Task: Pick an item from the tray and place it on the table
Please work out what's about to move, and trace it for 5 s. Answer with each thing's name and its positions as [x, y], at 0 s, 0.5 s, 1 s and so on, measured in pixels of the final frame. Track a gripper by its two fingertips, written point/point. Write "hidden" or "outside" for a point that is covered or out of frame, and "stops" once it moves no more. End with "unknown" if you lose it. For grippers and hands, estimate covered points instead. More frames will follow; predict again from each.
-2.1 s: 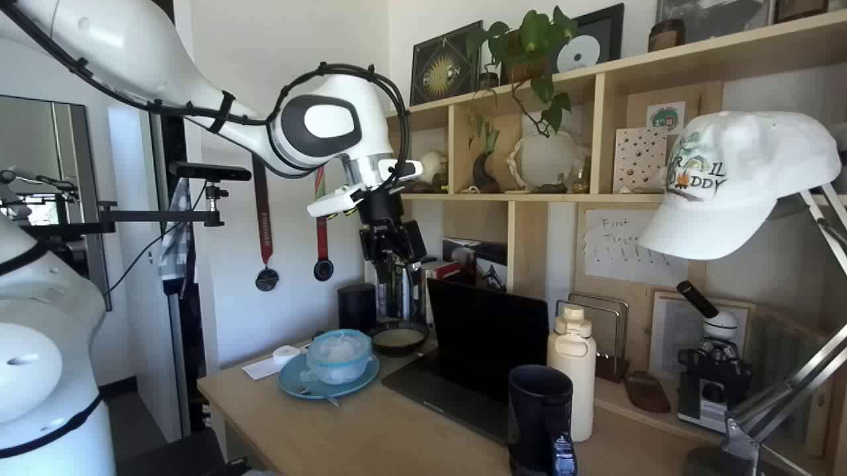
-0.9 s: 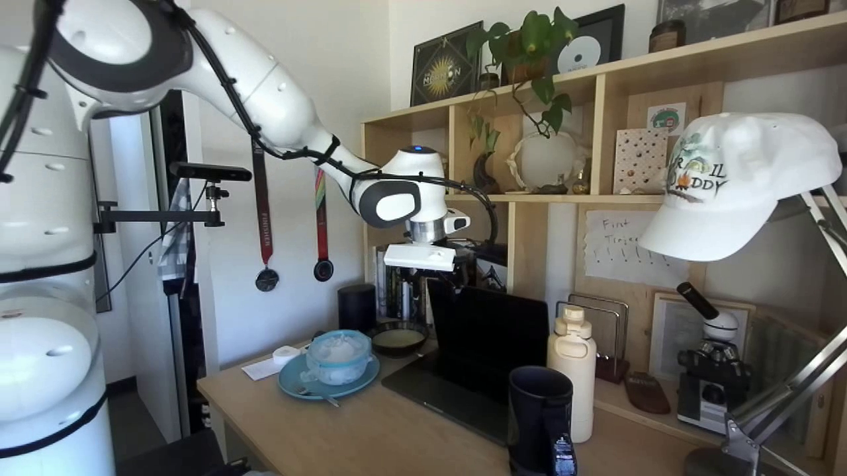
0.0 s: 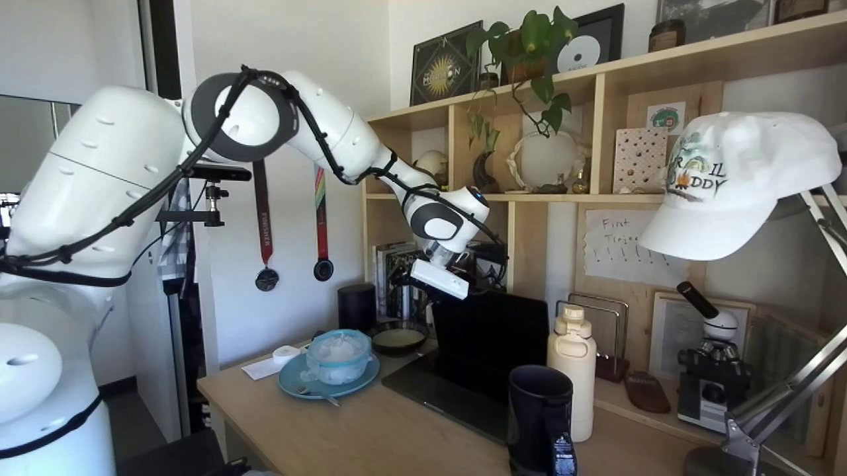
gripper: [421, 309]/[392, 297] [404, 313]/[378, 299] [395, 312]/[370, 298] [385, 323]/[360, 307] [378, 337]/[353, 321] [381, 346]/[355, 332] [380, 350]/[353, 334] [373, 353]/[348, 339] [366, 354]/[350, 345] stops

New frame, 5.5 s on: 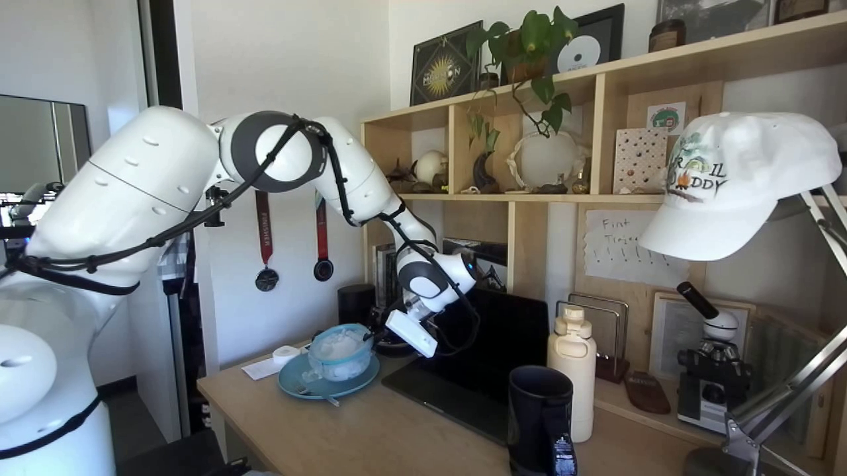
clear plastic container with blue rim: [340, 353] [343, 342] [328, 345] [321, 356] [315, 368] [310, 380] [335, 385] [362, 389] [376, 398] [377, 406] [376, 406]
gripper: [372, 344]/[366, 340] [376, 335]/[371, 331] [361, 340]/[355, 334] [351, 352]/[345, 345] [345, 362]/[339, 354] [341, 379]/[336, 370] [367, 383]/[363, 373] [379, 393]/[377, 382] [378, 412]/[377, 401] [379, 418]/[378, 404] [378, 431]/[375, 390]

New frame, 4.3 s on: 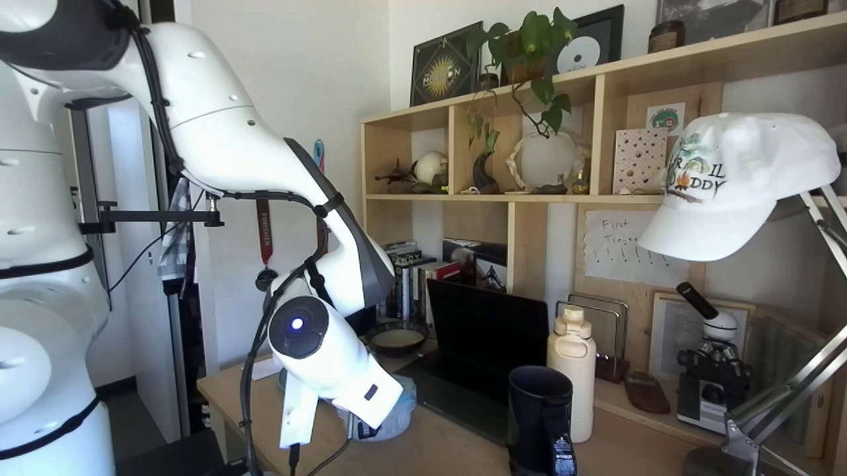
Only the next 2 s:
gripper: [378, 417]/[378, 405] [379, 426]/[377, 394] [372, 429]/[365, 384] [359, 405]/[344, 373] [362, 339]/[339, 321]

